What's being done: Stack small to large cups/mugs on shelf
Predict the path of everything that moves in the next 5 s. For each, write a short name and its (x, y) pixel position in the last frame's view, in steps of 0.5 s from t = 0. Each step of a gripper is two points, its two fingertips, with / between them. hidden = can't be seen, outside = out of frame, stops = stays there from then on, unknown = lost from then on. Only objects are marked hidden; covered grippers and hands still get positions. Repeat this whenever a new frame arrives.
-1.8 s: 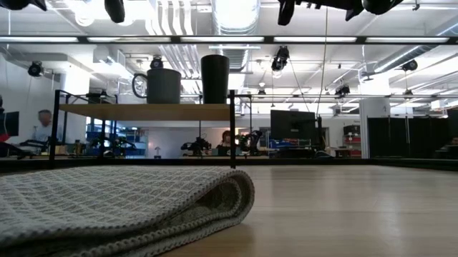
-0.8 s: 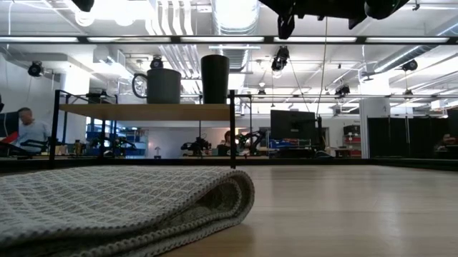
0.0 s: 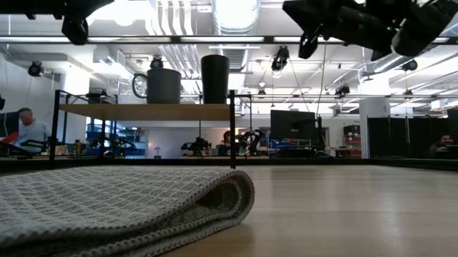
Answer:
robot's left gripper: (118, 2)/(118, 2) (117, 16)/(117, 16) (114, 11)/(114, 11) (107, 22)/(107, 22) (112, 43)/(112, 43) (115, 70)/(115, 70) stops
robot's right gripper: (279, 6)/(279, 6) (311, 16)/(311, 16) (333, 30)/(333, 30) (352, 26)/(352, 26) (355, 40)/(355, 40) (355, 51)/(355, 51) (361, 61)/(361, 61) (362, 52)/(362, 52) (363, 58)/(363, 58) (344, 72)/(344, 72) (351, 50)/(351, 50)

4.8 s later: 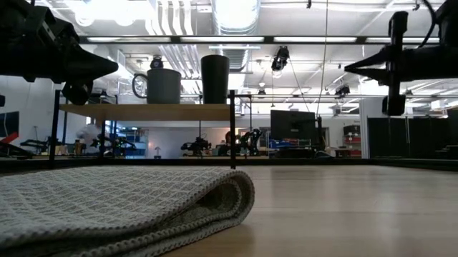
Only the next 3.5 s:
robot's right gripper: (343, 70)/(343, 70) (353, 51)/(353, 51) (352, 71)/(352, 72) stops

